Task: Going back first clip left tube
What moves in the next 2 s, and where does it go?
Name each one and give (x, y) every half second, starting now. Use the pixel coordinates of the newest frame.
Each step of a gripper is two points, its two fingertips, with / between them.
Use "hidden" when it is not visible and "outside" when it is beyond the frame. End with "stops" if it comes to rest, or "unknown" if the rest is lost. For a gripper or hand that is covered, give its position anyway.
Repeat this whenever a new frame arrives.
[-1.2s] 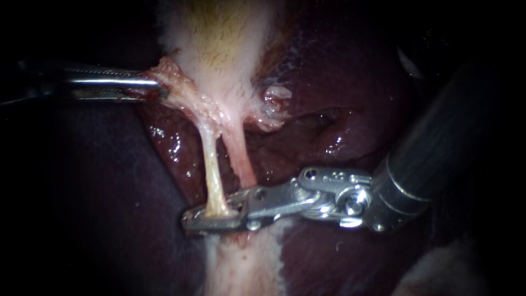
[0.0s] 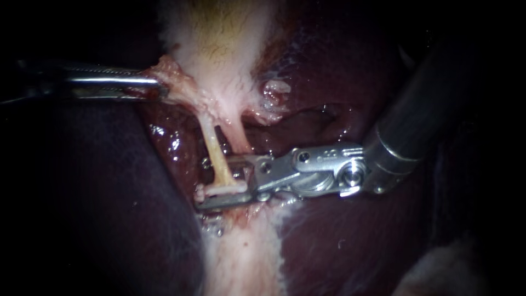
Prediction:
white surgical clip: (221, 190) (223, 191) (225, 192) (227, 193) (234, 197)
gallbladder with two tubes: (223, 84) (224, 84) (224, 85) (227, 87) (236, 95)
left gripper: (167, 85)/(165, 95) (169, 85)/(167, 95) (170, 86)/(169, 96) (177, 89)/(175, 99) (204, 99)/(201, 109)
right gripper: (203, 163)/(198, 208) (245, 155)/(242, 202) (286, 148)/(285, 196) (320, 141)/(320, 192) (321, 141)/(321, 192)

